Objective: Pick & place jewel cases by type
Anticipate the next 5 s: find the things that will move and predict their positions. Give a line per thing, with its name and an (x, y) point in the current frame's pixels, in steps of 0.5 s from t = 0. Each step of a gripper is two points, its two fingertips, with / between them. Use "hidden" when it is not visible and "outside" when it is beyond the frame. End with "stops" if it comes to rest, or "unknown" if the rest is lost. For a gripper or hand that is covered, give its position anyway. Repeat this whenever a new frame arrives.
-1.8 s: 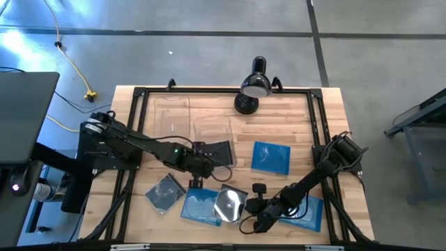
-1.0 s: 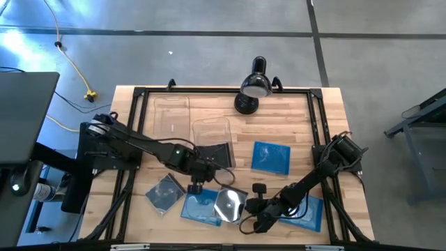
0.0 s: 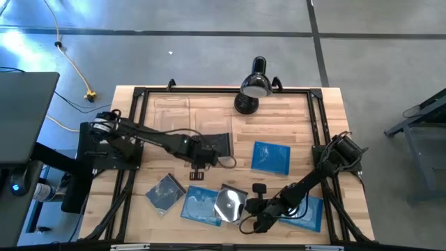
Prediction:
black jewel case: (214, 146) (213, 138) (212, 131) stops
clear plastic bin: (213, 133) (212, 126) (211, 121) stops
robot's left gripper: (204, 157)/(204, 161) (202, 146)/(202, 148) (200, 144)/(200, 146) (203, 143)/(203, 146) (201, 140)/(202, 147) (201, 139)/(203, 145) (209, 180)/(212, 186) (206, 196)/(209, 202) (214, 186)/(217, 190) (214, 184)/(217, 188) (216, 189)/(219, 193)

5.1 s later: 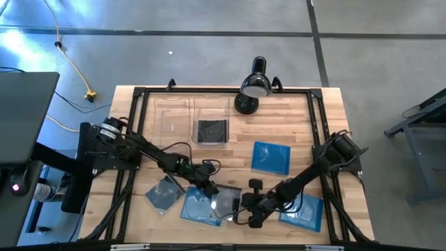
black jewel case: (226, 202) (224, 199) (224, 200) (225, 200) (228, 196) (226, 168) (215, 127) (212, 115) (213, 123) (213, 129) (213, 129)
robot's left gripper: (216, 189)/(219, 193) (220, 190)/(222, 194) (225, 191)/(226, 194) (225, 193)/(226, 194) (228, 190)/(228, 191) (227, 162)/(227, 163) (211, 109)/(211, 110) (209, 106)/(210, 106) (210, 114)/(211, 114) (211, 120)/(212, 120) (210, 120)/(212, 120)
robot's right gripper: (240, 204)/(240, 204) (238, 202)/(238, 202) (238, 202)/(238, 202) (237, 201)/(237, 201) (244, 204)/(244, 204) (248, 202)/(248, 202) stops

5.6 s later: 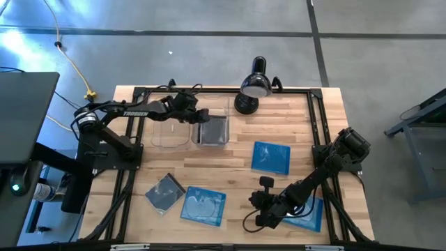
black jewel case: (166, 194) (166, 194) (166, 194) (166, 194) (166, 194) (167, 194) (169, 193) (180, 188) stops
robot's left gripper: (206, 120)/(209, 120) (203, 116)/(207, 116) (198, 114)/(202, 114) (198, 116)/(203, 118) (168, 161)/(170, 167) (152, 201)/(151, 207) (153, 203)/(152, 209) (179, 200)/(178, 207) (164, 179)/(166, 184) (163, 175)/(167, 179) (169, 177)/(173, 179)
robot's right gripper: (249, 201)/(249, 201) (249, 201)/(249, 201) (250, 200)/(250, 200) (250, 199)/(250, 199) (249, 199)/(249, 199) (238, 204)/(238, 204) (231, 201)/(231, 201) (232, 200)/(232, 200) (227, 204)/(227, 204) (224, 195)/(224, 195) (218, 187)/(218, 187)

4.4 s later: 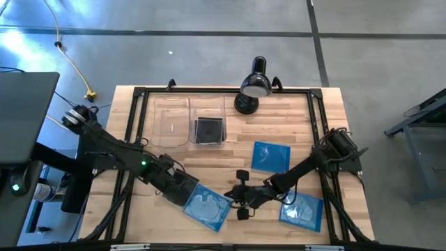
robot's left gripper: (163, 175)/(167, 179) (167, 176)/(171, 179) (171, 176)/(174, 179) (172, 176)/(175, 178) (171, 176)/(175, 179) (172, 176)/(176, 178) (172, 176)/(175, 179) (176, 173)/(180, 176) stops
robot's right gripper: (224, 196)/(224, 196) (220, 188)/(220, 188) (210, 186)/(210, 186) (207, 180)/(207, 180) (201, 184)/(201, 184) (202, 183)/(202, 183) (200, 181)/(200, 181) (201, 179)/(201, 179) (207, 180)/(207, 180) (202, 178)/(202, 178) (199, 176)/(199, 176)

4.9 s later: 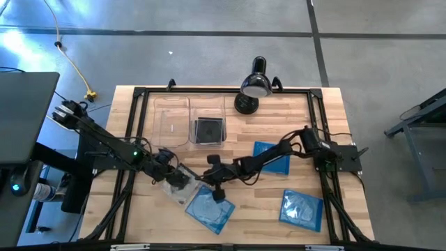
black jewel case: (181, 184) (184, 188) (186, 192) (188, 194) (191, 194) stops
robot's left gripper: (177, 170)/(180, 173) (180, 172)/(183, 175) (186, 177)/(188, 180) (186, 180)/(188, 183) (186, 180)/(188, 183) (187, 180)/(189, 183) (178, 176)/(181, 178) (177, 177)/(180, 180) (175, 185)/(176, 189) (177, 190)/(177, 195) (176, 203)/(175, 209)
robot's right gripper: (200, 176)/(200, 176) (200, 183)/(200, 183) (206, 192)/(206, 192) (208, 193)/(208, 193) (209, 193)/(209, 193) (215, 194)/(215, 194) (237, 193)/(237, 193) (231, 188)/(232, 185) (219, 199)/(220, 194) (226, 180)/(228, 178) (218, 185)/(220, 183)

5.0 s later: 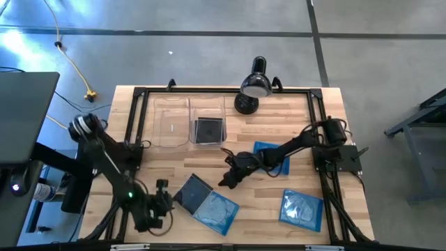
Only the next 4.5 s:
robot's left gripper: (176, 203)/(175, 209) (182, 207)/(181, 213) (183, 206)/(182, 212) (184, 206)/(182, 211) (185, 204)/(184, 210) (188, 202)/(187, 208) stops
robot's right gripper: (218, 185)/(220, 183) (217, 183)/(221, 181) (210, 186)/(214, 184) (211, 186)/(215, 184) (213, 189)/(217, 186) (213, 190)/(217, 187) (210, 187)/(213, 185) stops

